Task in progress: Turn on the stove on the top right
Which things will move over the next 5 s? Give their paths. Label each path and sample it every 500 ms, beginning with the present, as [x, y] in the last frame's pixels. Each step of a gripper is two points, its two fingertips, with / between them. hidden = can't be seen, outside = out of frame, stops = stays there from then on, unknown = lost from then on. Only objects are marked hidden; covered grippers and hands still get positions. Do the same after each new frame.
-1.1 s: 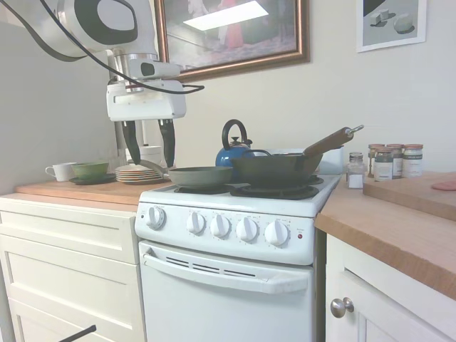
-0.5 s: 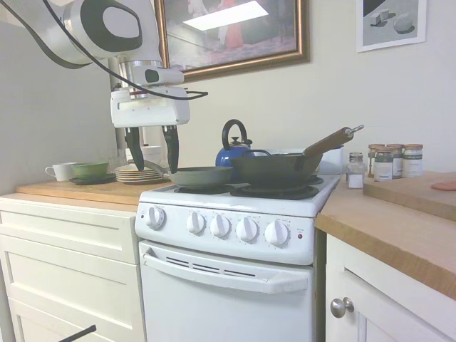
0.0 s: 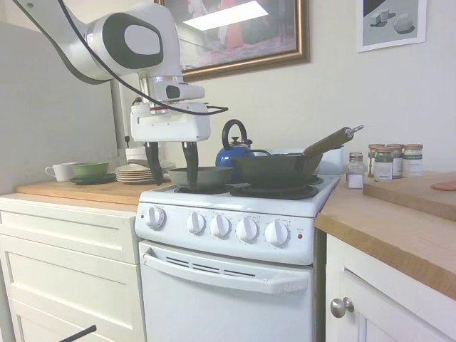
gripper: [189, 184]/[162, 181] [198, 189]/[172, 186] [201, 185]/[185, 184] [207, 187]/[204, 187] [221, 198]/[221, 198] [232, 206]/[232, 206] [239, 214]/[239, 214] [241, 222]/[241, 222] [246, 223]/[246, 223] stops

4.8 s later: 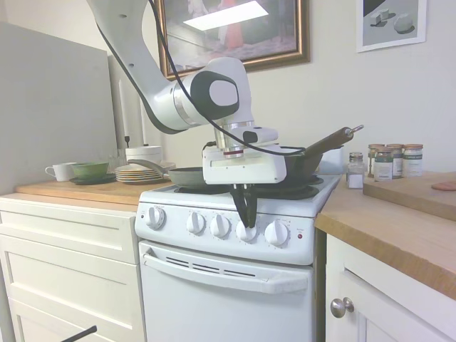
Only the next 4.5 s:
gripper: [248, 224]/[248, 224] [243, 220]/[243, 220] [239, 220]/[239, 220] [237, 223]/[237, 223] [236, 229]/[236, 229] [238, 230]/[238, 230] [238, 237]/[238, 237] [230, 222]/[230, 222] [203, 200]/[203, 200] [203, 202]/[194, 201]

